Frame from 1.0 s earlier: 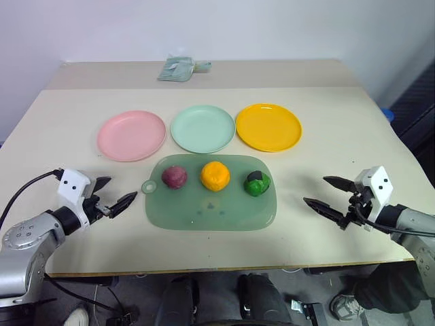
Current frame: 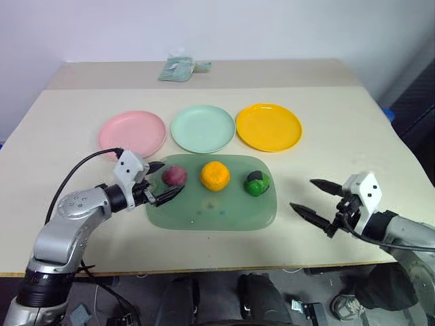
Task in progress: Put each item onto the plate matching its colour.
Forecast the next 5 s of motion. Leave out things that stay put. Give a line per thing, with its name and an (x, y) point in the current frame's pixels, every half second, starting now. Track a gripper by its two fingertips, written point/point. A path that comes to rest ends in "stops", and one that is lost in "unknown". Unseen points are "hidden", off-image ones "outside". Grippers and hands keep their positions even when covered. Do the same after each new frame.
purple round fruit: (174, 177) (174, 177) (150, 131) (133, 141) hidden (132, 142) (127, 144) (126, 144) (125, 145) (122, 146) (130, 143)
yellow-orange fruit: (215, 176) (215, 176) (215, 176) (216, 176) (219, 176) (217, 176) (214, 176) (214, 175) (239, 157) (278, 130) (281, 133)
left gripper: (165, 164)/(185, 185) (174, 164)/(188, 179) (141, 124)/(160, 130) (122, 128)/(151, 128) (161, 122)/(188, 136) (171, 143)/(192, 161) (155, 160)/(175, 180) (150, 175)/(168, 198) (163, 177)/(180, 203) (186, 177)/(203, 206) (178, 179)/(195, 206)
right gripper: (309, 180)/(290, 203) (283, 183)/(264, 212) (268, 173)/(249, 203) (267, 173)/(247, 201) (269, 170)/(249, 198) (258, 162)/(239, 189) (235, 153)/(216, 179) (229, 159)/(209, 183) (248, 144)/(229, 162) (281, 114)/(262, 128) (269, 152)/(252, 175)

